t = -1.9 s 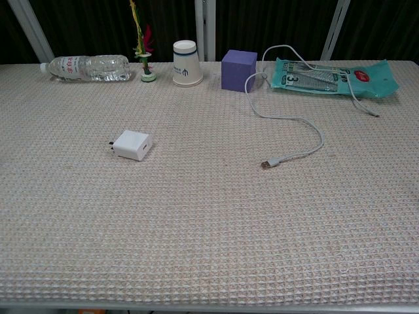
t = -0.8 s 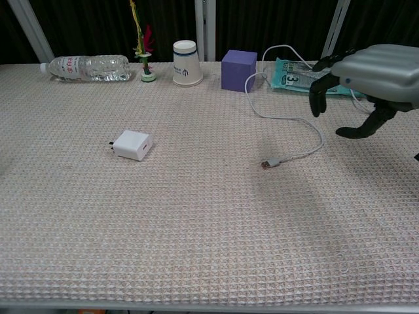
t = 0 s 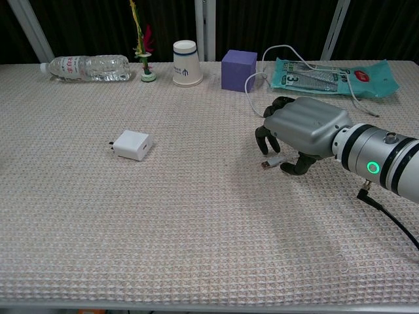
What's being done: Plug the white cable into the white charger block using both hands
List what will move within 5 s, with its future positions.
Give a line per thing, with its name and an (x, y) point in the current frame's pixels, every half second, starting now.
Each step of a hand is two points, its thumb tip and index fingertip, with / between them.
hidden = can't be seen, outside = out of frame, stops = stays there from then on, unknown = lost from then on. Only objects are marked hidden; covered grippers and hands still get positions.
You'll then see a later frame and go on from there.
white charger block: (132, 145) (132, 145) (132, 145) (132, 145) (132, 145) (132, 145) (132, 145) (133, 145) (136, 142) (139, 126) (149, 92)
white USB cable: (301, 101) (301, 101) (300, 101) (302, 97) (310, 84) (318, 82) (321, 84) (321, 85) (321, 86) (312, 86) (296, 85)
left robot hand: outside outside outside outside (27, 129)/(67, 82) (82, 147)/(118, 111) (112, 153)/(134, 127) (121, 152)/(135, 130) (126, 151)/(135, 128) (131, 136)/(136, 113) (143, 103)/(144, 78)
right robot hand: (282, 166)/(265, 153) (280, 169)/(268, 158) (277, 166)/(268, 159) (286, 148)/(278, 141) (327, 83)/(319, 74) (348, 72)/(341, 62) (356, 77)/(348, 67) (359, 81)/(351, 71) (361, 82)/(353, 72) (334, 84)/(326, 74) (274, 85)/(267, 75)

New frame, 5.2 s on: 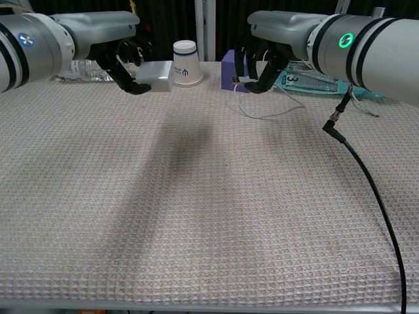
white charger block: (155, 76) (170, 67) (178, 70) (179, 71) (178, 71) (178, 71) (177, 73) (176, 74) (170, 78) (161, 82) (134, 117)
white USB cable: (289, 84) (282, 83) (278, 83) (277, 83) (276, 83) (275, 83) (275, 83) (274, 83) (272, 84) (269, 86) (259, 97)
left robot hand: (149, 88)/(149, 61) (164, 80)/(164, 52) (172, 82)/(172, 54) (174, 84)/(172, 56) (174, 83)/(172, 55) (175, 83)/(172, 54) (174, 85)/(171, 57) (175, 86)/(171, 59) (171, 89)/(167, 62) (162, 94)/(160, 67) (133, 128)/(136, 105)
right robot hand: (247, 86)/(240, 76) (224, 79)/(221, 69) (213, 80)/(210, 69) (209, 80)/(206, 69) (206, 80)/(203, 70) (203, 80)/(201, 70) (201, 80)/(199, 70) (199, 80)/(197, 70) (206, 82)/(203, 55) (220, 85)/(214, 29) (299, 64)/(295, 26)

